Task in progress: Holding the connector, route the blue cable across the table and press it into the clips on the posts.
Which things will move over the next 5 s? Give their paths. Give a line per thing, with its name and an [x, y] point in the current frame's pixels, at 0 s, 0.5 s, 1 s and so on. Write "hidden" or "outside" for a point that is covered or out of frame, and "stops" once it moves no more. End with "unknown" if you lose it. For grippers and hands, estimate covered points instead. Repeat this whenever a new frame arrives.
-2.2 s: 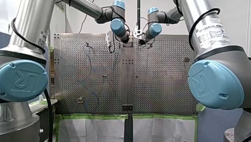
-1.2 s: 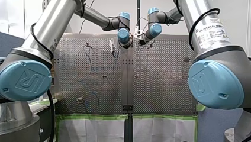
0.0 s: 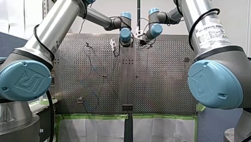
robot's left gripper: [127, 44] [128, 44] [128, 44] [126, 44] [126, 47] [128, 53] [128, 59] [128, 69] [128, 79] [128, 80] [129, 77]
robot's right gripper: [141, 43] [141, 43] [141, 43] [141, 43] [141, 45] [142, 54] [144, 60] [144, 67] [145, 70] [147, 73] [148, 75]

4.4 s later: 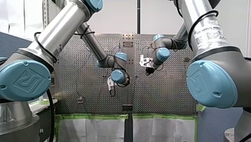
robot's left gripper: [128, 81] [129, 77] [129, 81] [129, 75] [129, 72] [130, 74] [133, 75] [139, 78] [145, 73] [147, 79] [149, 77]
robot's right gripper: [147, 72] [148, 75] [149, 76] [153, 76] [154, 75] [155, 75] [155, 75] [155, 75] [157, 76] [158, 73] [158, 74]

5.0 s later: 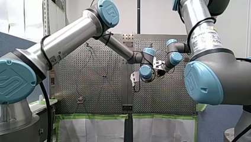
blue cable: [108, 71] [108, 71] [108, 71] [108, 71] [108, 70] [108, 69] [108, 68] [109, 67] stops
robot's left gripper: [149, 77] [148, 75] [147, 76] [148, 75] [147, 76] [147, 69] [146, 57] [146, 53] [145, 49] [150, 51] [148, 49]
robot's right gripper: [158, 74] [158, 74] [157, 73] [158, 73] [158, 72] [157, 61] [158, 56] [158, 47] [158, 42] stops

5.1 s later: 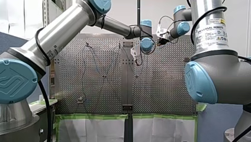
robot's left gripper: [147, 49] [144, 47] [143, 48] [145, 49] [144, 51] [149, 47] [140, 42] [134, 38] [133, 31] [135, 42] [134, 48]

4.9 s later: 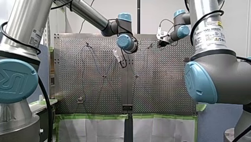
robot's left gripper: [135, 47] [133, 53] [130, 59] [127, 64] [124, 70] [119, 74] [116, 77] stops

